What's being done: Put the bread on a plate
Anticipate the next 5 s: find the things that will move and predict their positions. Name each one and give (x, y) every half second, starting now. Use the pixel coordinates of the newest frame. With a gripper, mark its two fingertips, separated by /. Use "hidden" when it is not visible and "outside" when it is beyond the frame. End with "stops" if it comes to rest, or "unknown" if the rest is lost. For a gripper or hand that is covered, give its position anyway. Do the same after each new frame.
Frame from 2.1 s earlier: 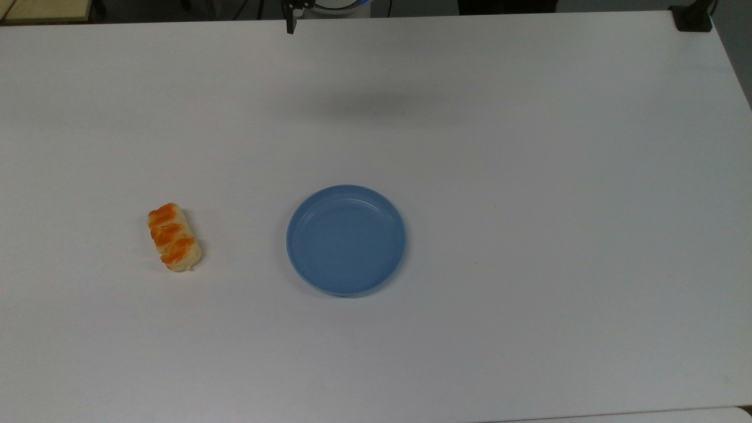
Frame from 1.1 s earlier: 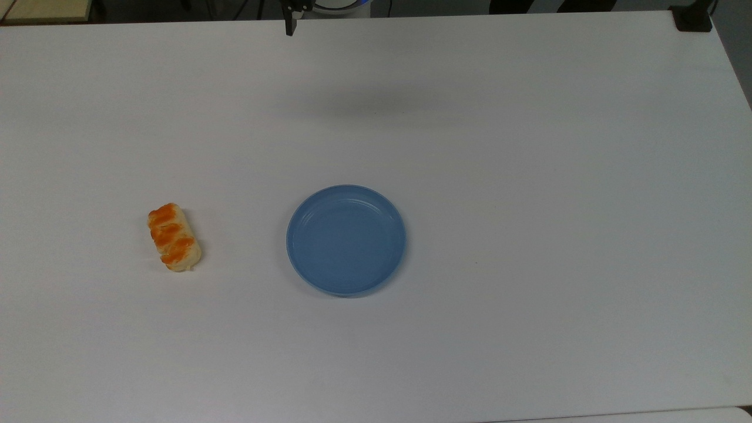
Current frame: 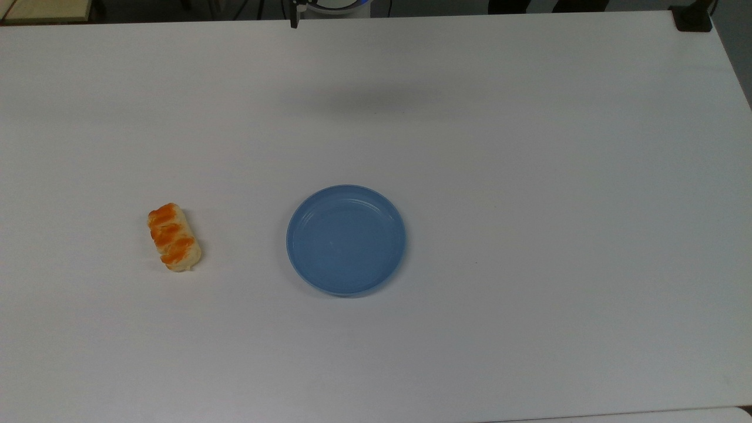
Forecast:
black two-finger gripper: (217, 16)/(294, 27) (226, 14)/(303, 23) (232, 18)/(308, 28) (234, 24)/(310, 33) (217, 26)/(293, 31) (180, 35)/(255, 33) (147, 76)/(218, 68) (146, 149)/(213, 139) (145, 197)/(209, 187) (141, 223)/(205, 213) (137, 236)/(198, 226)

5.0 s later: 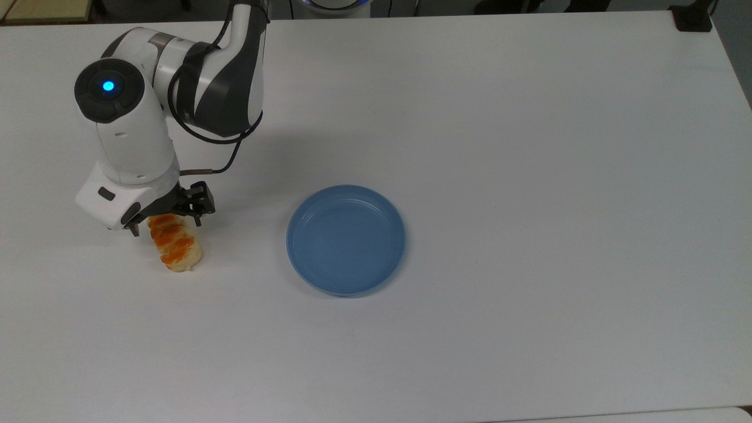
golden bread roll: (175, 237) (174, 238) (163, 235) (179, 187) (259, 162) (337, 185) (346, 219) (350, 236) (358, 236) stops
black two-finger gripper: (136, 236)/(199, 226) (152, 241)/(191, 233) (149, 232)/(175, 230) (163, 180)/(193, 178) (244, 154)/(275, 154) (322, 177)/(350, 180) (331, 207)/(359, 213) (319, 217)/(366, 227) (311, 216)/(369, 229) (264, 139)/(331, 158) (214, 13)/(287, 35)

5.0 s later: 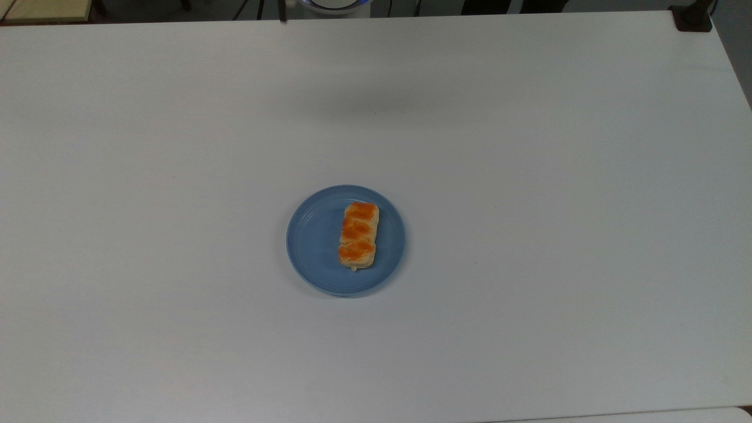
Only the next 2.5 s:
black two-finger gripper: (209, 1)/(283, 22) (191, 0)/(268, 9) (205, 12)/(281, 27) (220, 18)/(296, 31) stops

